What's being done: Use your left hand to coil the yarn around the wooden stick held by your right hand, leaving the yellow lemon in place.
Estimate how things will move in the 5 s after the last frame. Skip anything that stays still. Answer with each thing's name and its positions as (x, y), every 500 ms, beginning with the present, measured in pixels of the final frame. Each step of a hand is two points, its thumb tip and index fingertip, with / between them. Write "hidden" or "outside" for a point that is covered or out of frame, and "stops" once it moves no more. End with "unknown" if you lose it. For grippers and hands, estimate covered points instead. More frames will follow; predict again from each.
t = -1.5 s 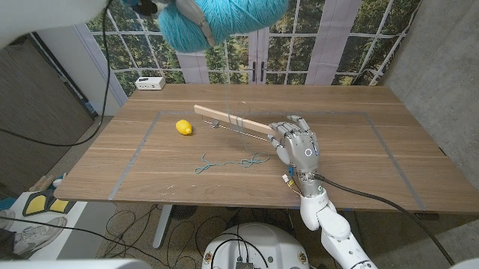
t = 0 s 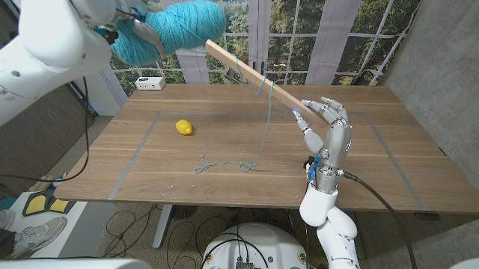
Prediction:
turquoise yarn skein: (167, 32) (176, 63) (188, 89) (200, 107) (206, 116) (209, 120) (204, 122) (197, 124) (192, 124) (193, 129) (195, 131)
wooden stick hanger with metal clips: (263, 84) (267, 73) (269, 65) (271, 62) (279, 63) (285, 68) (288, 76) (289, 90) (290, 107) (288, 122) (290, 127)
left robot hand: (165, 58)/(156, 27) (173, 86)/(164, 56) (182, 110)/(174, 81) (192, 127)/(186, 96) (197, 136)/(191, 106) (199, 139)/(194, 110) (195, 140)/(191, 111) (187, 140)/(185, 113) (180, 139)/(182, 114) stops
right robot hand: (295, 111)/(302, 102) (302, 99)/(307, 91) (305, 90)/(309, 82) (302, 84)/(305, 76) (305, 83)/(308, 75) (310, 85)/(312, 77) (310, 89)/(313, 81) (310, 100)/(312, 91) (311, 112)/(312, 102) (308, 124)/(310, 115) (308, 128)/(312, 121)

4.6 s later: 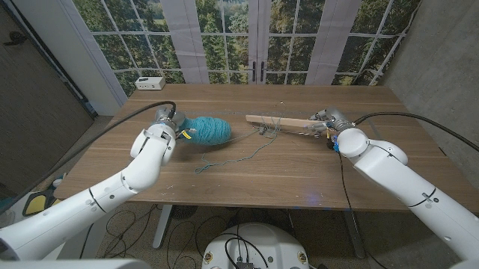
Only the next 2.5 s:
wooden stick hanger with metal clips: (287, 125) (290, 128) (293, 131) (296, 134) stops
yellow lemon: hidden hidden hidden hidden (172, 96) (153, 101)
left robot hand: (180, 140)/(184, 117) (183, 140)/(184, 115) (185, 141)/(184, 112) (188, 142)/(184, 110) (189, 123)/(182, 94) (201, 118)/(196, 98)
right robot hand: (308, 127)/(310, 118) (309, 129)/(313, 121) (310, 130)/(315, 125) (311, 132)/(318, 128) (306, 119)/(324, 109) (308, 120)/(324, 113)

